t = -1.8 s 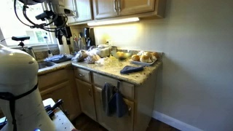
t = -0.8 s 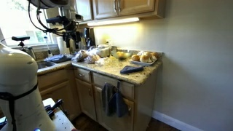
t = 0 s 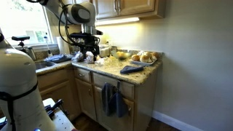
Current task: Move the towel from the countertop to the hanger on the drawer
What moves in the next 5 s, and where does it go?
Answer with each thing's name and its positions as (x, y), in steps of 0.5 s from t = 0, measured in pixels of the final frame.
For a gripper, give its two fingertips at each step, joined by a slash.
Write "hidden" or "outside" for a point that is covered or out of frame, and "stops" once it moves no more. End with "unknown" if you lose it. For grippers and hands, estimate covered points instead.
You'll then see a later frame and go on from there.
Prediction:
gripper: (95, 61)/(86, 59) (95, 60)/(86, 59) (102, 61)/(93, 60) (115, 62)/(105, 61) (120, 63)/(110, 62) (120, 63)/(110, 62) (124, 63)/(115, 62) (130, 63)/(121, 62) (134, 65)/(125, 63) (134, 65)/(125, 63) (139, 65)/(130, 64)

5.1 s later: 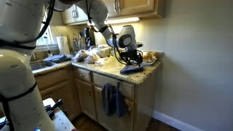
dark blue towel: (131, 70) (131, 70) (131, 70) (131, 70) (130, 69) (125, 68) (119, 69) (118, 69) (113, 71) (107, 73) (104, 76)
gripper: (139, 66)/(131, 65) (143, 69)/(135, 68) (144, 69)/(135, 68) (142, 69)/(136, 68) (139, 67)/(138, 67) (133, 64)/(132, 64) (125, 64)/(124, 63) (125, 64)/(124, 64) (122, 64)/(121, 64) (114, 65)/(113, 65) (108, 70)/(107, 70)

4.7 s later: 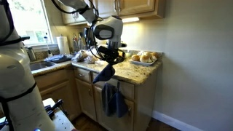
dark blue towel: (106, 74) (103, 78) (100, 82) (98, 86) (95, 94) (99, 96) (102, 98) (106, 99) (108, 100) (110, 102) (112, 102)
gripper: (111, 67)/(110, 67) (108, 70)/(107, 70) (108, 71)/(107, 70) (103, 79)/(102, 78) (102, 86)/(101, 86) (104, 88)/(103, 88) (107, 90)/(106, 89) (111, 91)/(110, 91) (112, 91)/(111, 90) (114, 94)/(113, 93) (116, 94)/(115, 93)

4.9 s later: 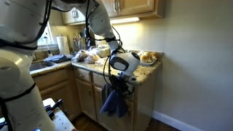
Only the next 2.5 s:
dark blue towel: (111, 102) (113, 102) (115, 103) (117, 104) stops
gripper: (115, 93)/(114, 93) (118, 96)/(117, 95) (119, 99)/(115, 95) (121, 98)/(113, 93) (120, 98)/(111, 92) (118, 93)/(109, 87)

